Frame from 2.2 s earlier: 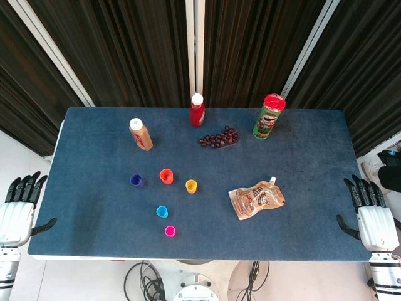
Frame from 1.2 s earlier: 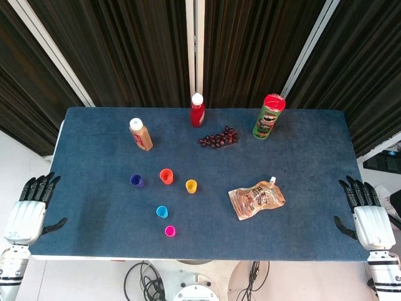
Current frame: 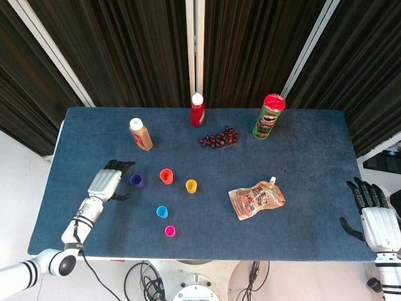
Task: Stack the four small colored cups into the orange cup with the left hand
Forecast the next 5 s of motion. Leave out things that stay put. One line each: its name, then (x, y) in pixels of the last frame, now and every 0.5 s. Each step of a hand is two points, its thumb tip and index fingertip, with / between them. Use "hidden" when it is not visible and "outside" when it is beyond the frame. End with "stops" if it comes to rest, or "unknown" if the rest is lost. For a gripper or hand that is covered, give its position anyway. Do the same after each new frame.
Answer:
purple cup: (137, 181) (137, 181) (137, 180) (147, 173) (157, 170) (164, 174) (166, 176) hidden (166, 176) hidden hidden
yellow cup: (191, 186) (191, 186) (191, 186) (191, 186) (191, 186) (191, 186) (191, 186) (191, 186) (190, 186) (185, 182) (178, 174)
left hand: (130, 195)/(135, 163) (133, 190)/(137, 171) (135, 187)/(136, 172) (145, 181)/(146, 165) (155, 178)/(156, 163) (161, 181)/(163, 160) (171, 187)/(179, 157) (182, 194)/(193, 171) (188, 195)/(196, 179) (184, 189)/(190, 175) (176, 182)/(182, 167)
right hand: (341, 218)/(347, 181) (343, 216)/(350, 179) (344, 216)/(352, 179) (345, 216)/(352, 180) (346, 216)/(354, 180) (348, 215)/(356, 179) (347, 215)/(357, 178) (349, 215)/(359, 179) stops

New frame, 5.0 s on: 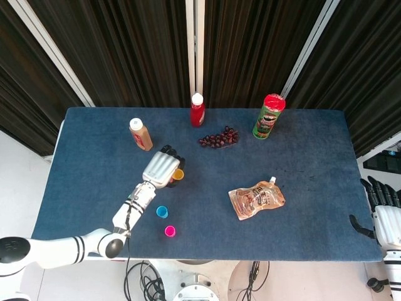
yellow cup: (178, 174) (165, 173) (167, 179) stops
light blue cup: (162, 212) (162, 212) (162, 212) (162, 212) (162, 212) (162, 212) (162, 212) (162, 212) (159, 200) (158, 180) (164, 176)
left hand: (176, 182)/(182, 167) (166, 179)/(170, 163) (169, 181)/(177, 157) (160, 193)/(169, 169) (144, 218)/(154, 194) (155, 224)/(169, 201) (157, 221)/(167, 204) (158, 219)/(166, 204) (156, 207)/(161, 192) (157, 187)/(159, 173) (162, 183)/(165, 169)

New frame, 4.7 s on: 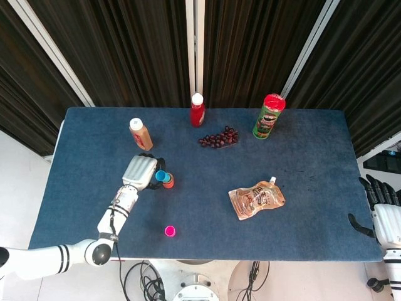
pink cup: (170, 231) (170, 231) (170, 231) (170, 231) (170, 231) (170, 231) (171, 232) (171, 222) (166, 192) (167, 182) (165, 177)
left hand: (160, 184)/(164, 169) (163, 183)/(167, 169) (159, 203)/(168, 179) (147, 235)/(159, 207) (161, 242)/(172, 219) (166, 241)/(174, 224) (169, 240)/(176, 225) (169, 230)/(175, 216) (168, 199)/(169, 186) (169, 188)/(169, 176) (168, 182)/(167, 170)

